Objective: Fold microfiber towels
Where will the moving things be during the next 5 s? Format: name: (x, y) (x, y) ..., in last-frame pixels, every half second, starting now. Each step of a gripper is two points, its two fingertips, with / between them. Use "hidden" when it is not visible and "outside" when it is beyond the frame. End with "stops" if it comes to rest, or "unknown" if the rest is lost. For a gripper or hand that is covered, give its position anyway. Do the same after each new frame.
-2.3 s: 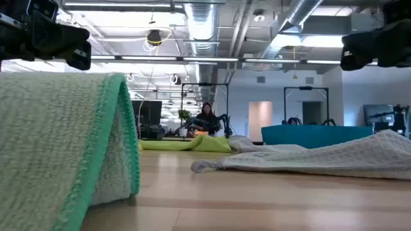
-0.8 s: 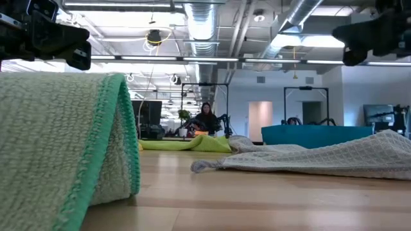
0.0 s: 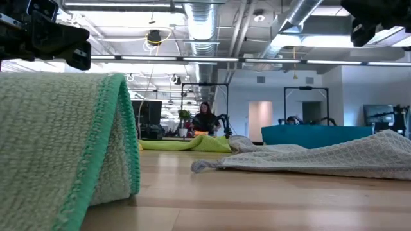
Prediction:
robot's left gripper: (88, 36)/(88, 36) (101, 39)/(101, 39) (125, 28)/(125, 28) (150, 26)/(150, 26) (150, 30)/(150, 30) (150, 29)/(150, 29) (149, 28)/(149, 28) (149, 28)/(149, 28) (147, 32)/(147, 32) stops
robot's right gripper: outside/(341, 3) (345, 2)/(341, 5) (337, 18)/(337, 18) (331, 56)/(331, 56) (309, 55)/(308, 62) (305, 100)/(314, 107) (304, 126)/(311, 129) (299, 145)/(304, 145) (310, 157)/(313, 157) (339, 161)/(338, 163) (338, 128)/(333, 130)

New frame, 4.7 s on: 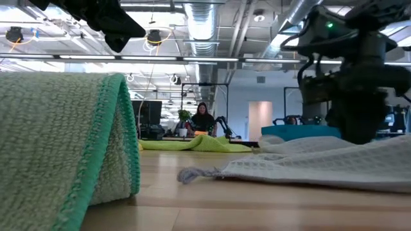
gray waffle-weave towel: (335, 164) (330, 166) (328, 167) (328, 167) (328, 167) (328, 167) (327, 167) (328, 167) (324, 162) (321, 159) (319, 157)
robot's left gripper: (146, 34)/(146, 34) (146, 34)/(146, 34) (146, 34)/(146, 34) (146, 34)/(146, 34) (146, 34)/(146, 34) (145, 35)/(145, 35) (141, 40)/(141, 40) (141, 39)/(141, 39) (156, 47)/(156, 47) (178, 79)/(178, 79) (201, 104)/(199, 101)
robot's right gripper: (358, 160)/(352, 163) (337, 121)/(336, 123) (326, 141)/(331, 140) (325, 150)/(329, 149) (328, 153)/(333, 151) (326, 152)/(331, 151) (320, 161)/(325, 160) (317, 154)/(318, 154) (303, 124)/(303, 124) (302, 108)/(302, 108) (302, 108)/(302, 108)

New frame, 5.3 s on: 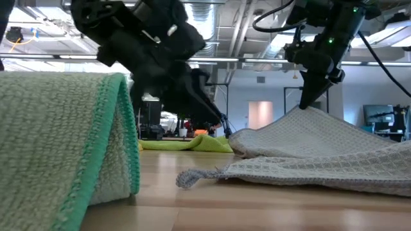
gray waffle-weave towel: (317, 156) (317, 156) (317, 156) (317, 156) (317, 156) (317, 155) (318, 155) (311, 151) (293, 142) (275, 132) (269, 129)
robot's left gripper: (224, 121)/(221, 124) (246, 132)/(242, 137) (246, 132)/(242, 136) (245, 141)/(243, 145) (249, 152)/(247, 158) (248, 152)/(246, 157) (245, 158)/(245, 158) (227, 148)/(227, 149) (204, 100)/(204, 100) (186, 63)/(186, 63) (182, 70)/(182, 70)
robot's right gripper: (302, 108)/(302, 108) (301, 107)/(301, 107) (300, 107)/(301, 107) (300, 107)/(300, 107) (299, 107)/(299, 107) (299, 107)/(299, 107) (299, 107)/(299, 107) (304, 98)/(304, 98) (306, 76)/(306, 76) (302, 60)/(302, 60) (313, 63)/(313, 63)

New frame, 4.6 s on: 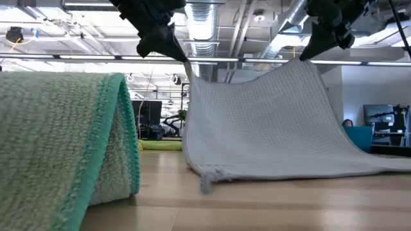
gray waffle-weave towel: (272, 130) (269, 128) (273, 132) (282, 138) (289, 144) (290, 154) (289, 161) stops
robot's left gripper: (186, 61)/(186, 61) (181, 70)/(181, 70) (176, 80)/(176, 80) (179, 116)/(179, 116) (183, 115)/(183, 115) (200, 119)/(200, 119) (208, 120)/(195, 116) (198, 141)/(193, 139) (183, 149)/(181, 146) (183, 146)/(180, 139) (189, 146)/(187, 142)
robot's right gripper: (302, 59)/(302, 59) (317, 63)/(317, 63) (346, 77)/(346, 77) (372, 91)/(372, 91) (403, 116)/(403, 116) outside/(410, 124) (410, 126)/(404, 126) (390, 127)/(383, 126) (362, 124)/(354, 125) (354, 123)/(347, 125) (348, 122)/(341, 124)

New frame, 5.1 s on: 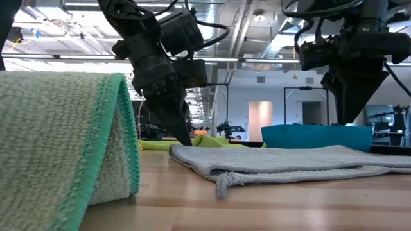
gray waffle-weave towel: (288, 163) (288, 163) (284, 162) (284, 156) (295, 148) (319, 140) (323, 137) stops
robot's left gripper: (189, 147)/(188, 144) (187, 165)/(186, 163) (184, 145)/(184, 145) (219, 109)/(219, 109) (268, 95)/(268, 95) (292, 96)/(292, 96) (303, 84)/(303, 84) stops
robot's right gripper: (348, 122)/(341, 124) (348, 122)/(341, 124) (346, 139)/(341, 139) (342, 167)/(338, 165) (341, 159)/(337, 158) (354, 129)/(349, 130) (359, 111)/(354, 113) (360, 112)/(355, 114) (359, 111)/(353, 113) (339, 104)/(333, 108) (328, 103)/(326, 104)

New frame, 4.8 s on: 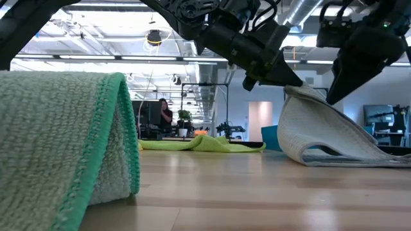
gray waffle-weave towel: (325, 135) (324, 134) (323, 133) (322, 132) (322, 132) (322, 132) (322, 132) (322, 133) (322, 133) (325, 134) (338, 138)
robot's left gripper: (301, 84)/(301, 84) (299, 84)/(299, 84) (302, 78)/(302, 78) (302, 78)/(302, 78) (302, 78)/(302, 78) (302, 79)/(302, 79) (302, 78)/(302, 78) (303, 77)/(303, 77) (301, 79)/(302, 79) (293, 88)/(300, 83) (286, 96)/(293, 92)
robot's right gripper: (329, 103)/(326, 104) (328, 102)/(325, 103) (325, 102)/(323, 102) (326, 103)/(325, 103) (324, 104)/(324, 104) (327, 105)/(327, 106) (325, 105)/(326, 107) (330, 128)/(330, 127) (333, 125)/(333, 125) (338, 127)/(338, 126) (364, 133)/(365, 133)

